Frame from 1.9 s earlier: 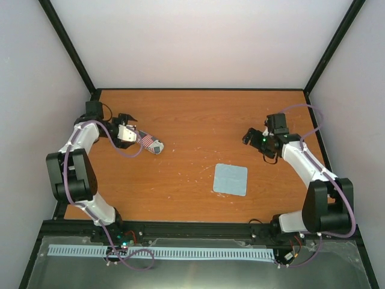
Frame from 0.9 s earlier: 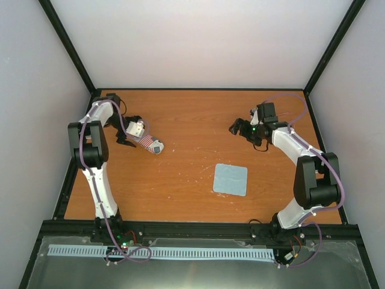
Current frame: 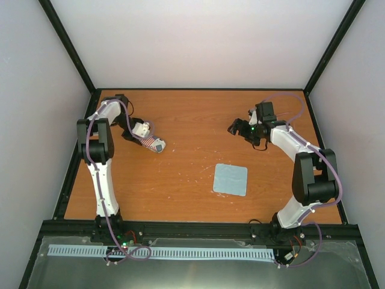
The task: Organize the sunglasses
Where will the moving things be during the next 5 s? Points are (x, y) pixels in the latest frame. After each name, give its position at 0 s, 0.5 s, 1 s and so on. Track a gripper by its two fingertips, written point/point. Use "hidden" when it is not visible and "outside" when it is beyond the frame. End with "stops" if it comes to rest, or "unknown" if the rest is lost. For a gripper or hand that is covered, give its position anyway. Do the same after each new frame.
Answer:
flag-print glasses case: (150, 141) (164, 125) (179, 108) (180, 103) (179, 100) (179, 105) (180, 112) (185, 110) (188, 108) stops
robot's left gripper: (147, 135)/(142, 144) (160, 134)/(155, 144) (177, 112)/(177, 115) (178, 110)/(177, 108) (178, 109)/(177, 107) (179, 108)/(178, 107) (180, 111)/(180, 109) (167, 124)/(170, 125) (146, 124)/(152, 127) (142, 127)/(148, 129) (144, 125)/(149, 126)
robot's right gripper: (228, 130)/(244, 138) (224, 126)/(238, 133) (202, 110)/(215, 113) (187, 104)/(200, 106) (181, 100)/(192, 101) (180, 99)/(183, 100) (179, 100)/(182, 100) (185, 111)/(198, 110) (180, 118)/(194, 108) (189, 113)/(203, 102) (186, 114)/(199, 103)

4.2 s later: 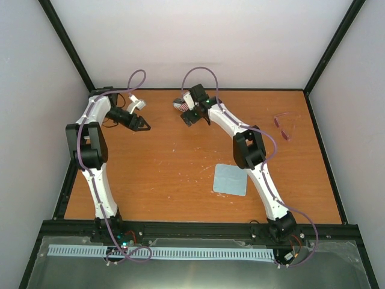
flag-print glasses case: (188, 108) (188, 107) (188, 106) (185, 105) (184, 104) stops
robot's left gripper: (144, 126)/(149, 129) (143, 127)/(149, 129) (144, 123)/(149, 125) (145, 121)/(150, 121) (148, 105)/(155, 107) (168, 96)/(180, 102) (170, 87)/(178, 93) (176, 92)/(186, 103) (174, 90)/(185, 104) (179, 97)/(186, 113) (175, 101)/(179, 115)
robot's right gripper: (185, 120)/(199, 109) (189, 113)/(203, 101) (186, 116)/(199, 106) (188, 121)/(197, 114) (192, 102)/(202, 104) (204, 87)/(207, 91) (204, 92)/(206, 95) (204, 90)/(207, 94) (204, 89)/(206, 93) (203, 86)/(206, 91) (203, 85)/(205, 90)

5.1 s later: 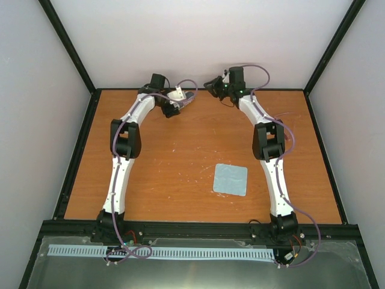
flag-print glasses case: (182, 102) (180, 101) (180, 101) (180, 101) (180, 101) (180, 101) (180, 101) (181, 101) (187, 101) stops
robot's left gripper: (172, 99)/(178, 113) (151, 86)/(157, 95) (148, 82)/(158, 94) (146, 80)/(154, 90) (151, 78)/(156, 91) (160, 85)/(161, 98) (168, 91)/(167, 103) (174, 98)/(173, 106) (179, 104)/(179, 107) (185, 110)/(183, 116) (182, 102)/(181, 110)
robot's right gripper: (204, 85)/(206, 87) (200, 95)/(200, 96) (196, 100)/(201, 107) (193, 94)/(196, 102) (194, 95)/(197, 103) (194, 95)/(197, 103) (195, 96)/(199, 104) (200, 94)/(205, 101) (204, 85)/(208, 92) (202, 92)/(206, 98) (199, 98)/(201, 101)

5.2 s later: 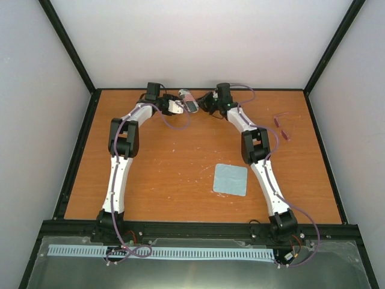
flag-print glasses case: (188, 101) (187, 103) (191, 118) (193, 133) (195, 139) (195, 138) (195, 138) (195, 138) (190, 132) (183, 124) (182, 122)
robot's left gripper: (182, 100)/(182, 109) (184, 103)/(184, 111) (189, 114)/(188, 121) (188, 135)/(186, 142) (185, 129)/(184, 139) (157, 110)/(161, 119) (149, 109)/(154, 118) (149, 111)/(154, 119) (156, 112)/(159, 120) (174, 119)/(174, 119) (176, 118)/(176, 118)
robot's right gripper: (196, 100)/(197, 104) (193, 105)/(194, 107) (197, 117)/(198, 118) (198, 134)/(200, 135) (191, 135)/(208, 138) (187, 141)/(205, 135) (188, 145)/(205, 138) (193, 144)/(200, 141) (187, 144)/(196, 141) (180, 127)/(187, 129) (178, 123)/(184, 126)

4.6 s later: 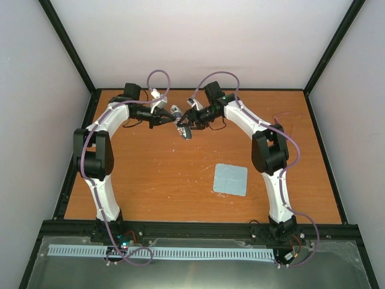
flag-print glasses case: (181, 122) (182, 122) (183, 122) (181, 114) (202, 130) (202, 135) (202, 135) (200, 135) (198, 134) (195, 133) (194, 132)
robot's left gripper: (175, 119)/(175, 119) (176, 118)/(176, 118) (176, 122)/(176, 122) (175, 130)/(175, 132) (170, 125)/(172, 129) (168, 125)/(170, 129) (170, 125)/(172, 130) (171, 126)/(173, 130) (177, 128)/(180, 135) (183, 123)/(187, 134) (191, 129)/(192, 143)
robot's right gripper: (178, 126)/(185, 128) (178, 123)/(184, 126) (179, 124)/(185, 128) (178, 117)/(184, 120) (195, 131)/(205, 135) (196, 137)/(206, 141) (194, 137)/(210, 143) (213, 141)/(213, 141) (201, 138)/(201, 138) (204, 137)/(211, 140) (226, 130)/(234, 135)

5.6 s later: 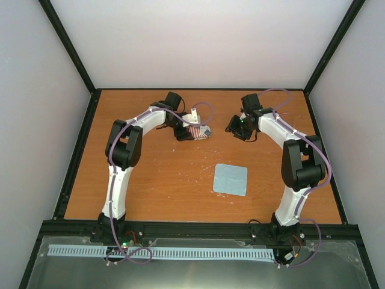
flag-print glasses case: (195, 133) (195, 133) (195, 134) (194, 106) (198, 100) (199, 98) (198, 99) (197, 102) (197, 104) (197, 106) (197, 107)
robot's left gripper: (191, 126)/(193, 140) (191, 128)/(193, 138) (191, 129)/(193, 139) (195, 106)/(196, 109) (197, 101)/(195, 101) (198, 99)/(196, 100) (199, 98)/(195, 99) (199, 94)/(198, 98) (200, 97)/(200, 103) (196, 99)/(196, 105) (196, 100)/(195, 105)
robot's right gripper: (226, 130)/(234, 135) (227, 132)/(235, 137) (224, 129)/(235, 135) (225, 106)/(235, 109) (202, 97)/(210, 97) (200, 94)/(204, 94) (199, 97)/(203, 97) (198, 98)/(202, 99) (198, 100)/(201, 100) (198, 102)/(202, 103) (199, 102)/(202, 104)

